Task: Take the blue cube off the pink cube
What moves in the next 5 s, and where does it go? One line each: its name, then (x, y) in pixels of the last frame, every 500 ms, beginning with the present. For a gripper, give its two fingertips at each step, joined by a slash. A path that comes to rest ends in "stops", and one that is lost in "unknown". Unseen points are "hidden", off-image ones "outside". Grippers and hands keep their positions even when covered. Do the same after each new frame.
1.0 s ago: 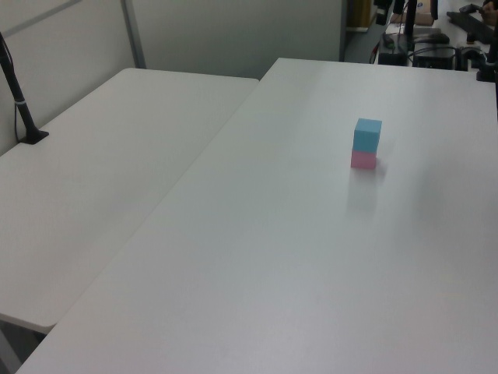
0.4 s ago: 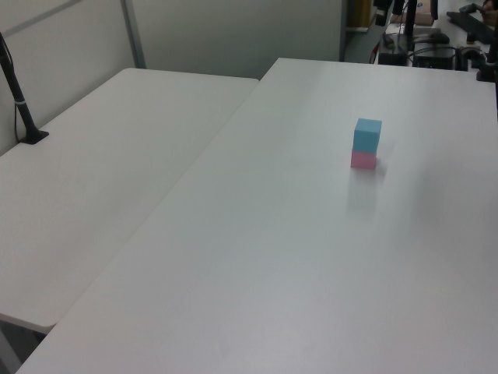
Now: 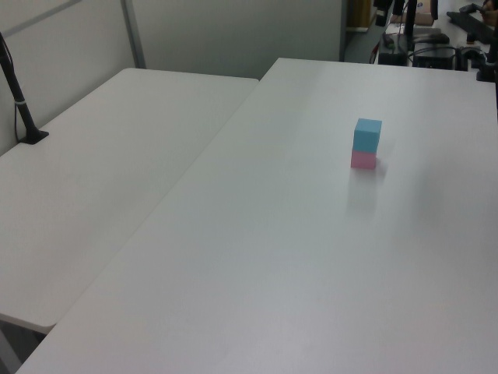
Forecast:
blue cube: (367, 136) (367, 136) (367, 136) (367, 136) (367, 136) (367, 136) (367, 135) (364, 133) (347, 139) (326, 166) (322, 185)
gripper: (398, 15)/(381, 26) (400, 17)/(384, 28) (397, 31)/(394, 43) (393, 76)/(392, 90) (377, 108)/(373, 123) (367, 116)/(362, 135) (370, 121)/(364, 141) (367, 127)/(362, 141) (351, 131)/(344, 145) (330, 159)/(322, 172) (325, 177)/(318, 192)

